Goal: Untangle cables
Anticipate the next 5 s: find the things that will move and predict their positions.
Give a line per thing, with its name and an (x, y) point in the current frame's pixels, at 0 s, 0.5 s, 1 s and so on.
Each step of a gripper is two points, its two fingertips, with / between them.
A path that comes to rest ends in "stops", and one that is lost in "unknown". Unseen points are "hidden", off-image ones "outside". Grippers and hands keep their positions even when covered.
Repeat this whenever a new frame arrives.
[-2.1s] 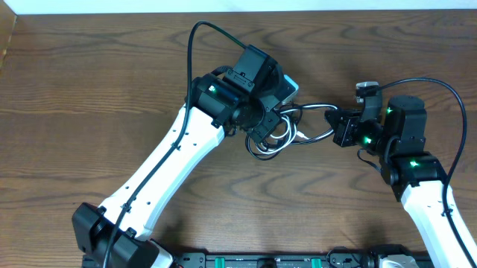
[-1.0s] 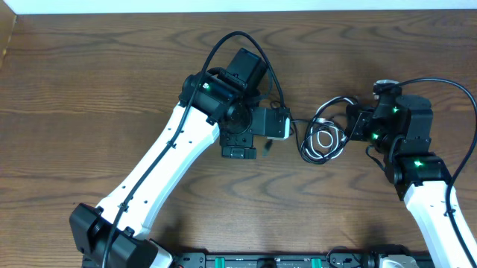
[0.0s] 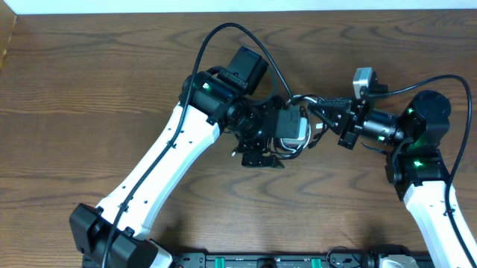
white cable: (300, 132) (297, 133) (295, 134) (293, 139) (292, 140) (294, 134) (294, 137) (285, 134) (271, 119) (263, 109) (264, 103)
long black cable: (288, 136) (282, 138) (277, 140) (275, 147) (274, 150) (274, 145) (274, 147) (268, 146) (257, 140) (253, 135) (258, 132)
short black cable: (303, 131) (299, 134) (296, 136) (296, 140) (296, 141) (298, 134) (298, 136) (290, 126) (280, 103) (274, 87) (277, 81)
left gripper: (274, 161)/(282, 165) (276, 152)/(285, 151) (274, 146)/(285, 141) (279, 145)/(289, 137) (281, 142)/(291, 132) (280, 132)/(289, 125) (287, 127)/(293, 121) (281, 116)/(285, 111) (264, 99)/(267, 94) (260, 83)/(262, 77) (278, 67)/(280, 63)
right gripper: (310, 103)/(309, 107) (308, 108)/(308, 113) (308, 113)/(308, 118) (309, 117)/(309, 123) (310, 121)/(309, 127) (311, 126)/(310, 131) (311, 127)/(310, 132) (311, 119)/(311, 134) (310, 105)/(312, 139) (310, 96)/(312, 134) (309, 92)/(310, 114)

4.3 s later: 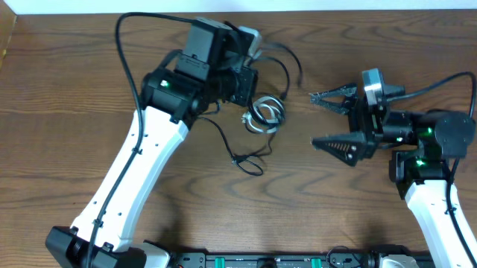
white cable: (263, 111) (264, 105) (264, 99) (272, 99) (285, 103) (301, 104) (293, 104) (273, 105) (280, 124) (285, 130) (285, 130)
long black cable: (250, 136) (256, 133) (262, 131) (271, 135) (283, 144) (292, 151) (303, 155) (313, 160) (322, 167) stops
short black cable: (274, 89) (276, 83) (278, 78) (287, 79) (302, 84) (314, 82) (290, 86) (262, 93) (273, 116) (279, 122) (279, 121)
left gripper: (253, 89)/(256, 83) (271, 74)/(273, 68) (289, 58)/(290, 54) (308, 53)/(308, 49) (327, 56)/(328, 51) (324, 60)/(325, 56) (260, 71)/(261, 67) (205, 82)/(205, 77) (200, 88)/(199, 75) (238, 115)/(242, 100) (283, 148)/(293, 135)
right gripper: (310, 97)/(312, 141) (309, 94)/(310, 122) (308, 91)/(309, 102) (308, 92)/(308, 97) (310, 96)/(310, 102) (320, 102)/(320, 107) (335, 110)/(335, 113) (340, 112)/(340, 115) stops

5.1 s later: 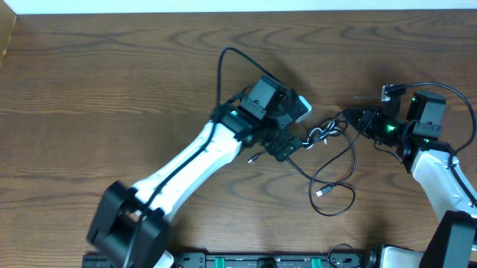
white cable: (285, 130) (285, 130) (285, 130) (289, 129) (301, 125) (305, 120) (297, 115) (288, 117) (293, 122) (294, 119) (301, 116)
long black cable: (324, 168) (324, 168) (324, 168) (324, 168) (323, 168) (320, 162) (313, 147) (304, 140) (302, 143) (303, 147) (311, 152)
short black cable: (279, 121) (279, 121) (279, 121) (281, 120) (286, 117) (290, 114) (294, 110) (289, 111) (290, 115) stops
left gripper: (291, 154)/(303, 141) (298, 154)/(309, 140) (304, 153)/(315, 139) (309, 149)/(318, 136) (311, 139)/(317, 131) (309, 128)/(313, 123) (300, 115)/(303, 110) (300, 113)/(303, 109) (306, 120)/(309, 115) (304, 120)/(306, 115) (292, 132)/(296, 127)
right gripper: (343, 112)/(344, 115) (343, 112)/(344, 115) (343, 112)/(344, 115) (341, 110)/(342, 113) (337, 105)/(338, 108) (331, 100)/(332, 103) (322, 93)/(323, 97) (307, 88)/(308, 93) (308, 91)/(308, 96) (311, 95)/(311, 99) (314, 93)/(314, 98)

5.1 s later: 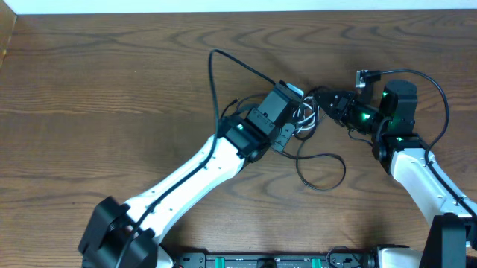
white cable: (303, 116) (309, 123) (313, 127) (308, 126) (301, 124) (301, 124) (300, 114) (308, 109) (309, 109) (304, 110) (298, 110)
long black cable: (313, 153) (319, 165) (322, 172) (321, 172) (320, 171) (320, 171) (319, 170) (321, 161) (321, 154) (316, 152) (309, 150)
short black cable: (287, 115) (290, 121) (293, 125) (291, 127) (287, 129) (286, 129) (284, 126) (296, 120) (304, 118) stops
left gripper: (290, 135)/(294, 130) (291, 136)/(295, 132) (292, 137)/(296, 132) (280, 128)/(282, 123) (259, 114)/(260, 108) (252, 112)/(253, 106) (255, 112)/(256, 106) (267, 115)/(266, 106) (277, 117)/(276, 106) (283, 113)/(283, 100) (287, 106)/(290, 92)
right gripper: (315, 93)/(315, 98) (316, 109)/(317, 118) (327, 120)/(326, 135) (334, 118)/(332, 139) (316, 116)/(318, 138) (302, 122)/(303, 141) (300, 118)/(302, 129) (307, 100)/(308, 106) (308, 92)/(307, 97) (301, 99)/(300, 104) (293, 110)/(292, 115)

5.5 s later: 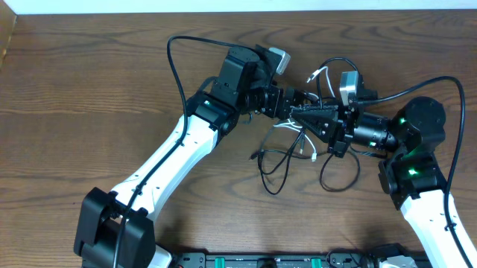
white cable: (306, 116) (307, 133) (302, 132) (292, 120) (265, 77) (277, 91) (296, 110) (298, 118) (287, 120) (243, 127) (151, 144)
long black cable: (311, 156) (317, 163) (320, 159) (315, 145) (291, 100) (296, 109) (313, 130) (320, 134) (319, 125) (307, 122) (276, 129)
short black cable: (307, 118) (317, 121) (316, 117) (305, 109) (267, 89) (274, 99) (291, 113) (294, 118) (288, 115) (249, 110) (160, 101)
left gripper: (300, 109)/(305, 95) (294, 127)/(301, 116) (291, 124)/(297, 116) (281, 115)/(285, 109) (248, 89)/(249, 83) (261, 103)/(262, 97) (280, 122)/(283, 117) (280, 127)/(283, 121) (267, 121)/(271, 115) (222, 115)/(226, 109) (128, 107)/(130, 101)
right gripper: (291, 109)/(291, 114) (295, 103)/(294, 109) (296, 101)/(295, 106) (300, 99)/(303, 108) (315, 94)/(329, 124) (314, 89)/(325, 112) (319, 96)/(325, 119) (330, 105)/(331, 126) (344, 115)/(341, 131) (356, 125)/(351, 136) (366, 133)/(362, 139)

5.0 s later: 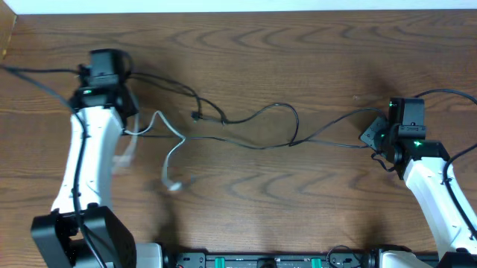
white cable: (151, 144) (139, 152) (128, 159) (123, 162) (123, 162) (123, 162) (123, 162) (123, 162) (123, 162) (138, 162) (185, 159)
long black cable: (276, 129) (279, 137) (282, 146) (278, 147) (278, 147) (278, 147) (278, 147) (278, 147) (278, 147) (279, 140) (270, 123)
short black cable: (160, 101) (149, 113) (138, 125) (133, 130) (133, 130) (133, 130) (133, 130) (133, 130) (133, 130) (144, 128) (177, 121)
left gripper: (128, 107)/(130, 101) (113, 115)/(116, 108) (98, 123)/(102, 115) (98, 128)/(104, 114) (136, 124)/(133, 106) (154, 120)/(148, 100) (160, 117)/(151, 96) stops
right gripper: (366, 133)/(362, 139) (378, 141)/(376, 147) (390, 148)/(390, 154) (382, 133)/(401, 161) (330, 129)/(348, 144) (294, 144)/(311, 160) (269, 158)/(285, 173) (262, 165)/(278, 178) (268, 165)/(271, 171) (286, 149)/(289, 154) (343, 109)/(344, 115)

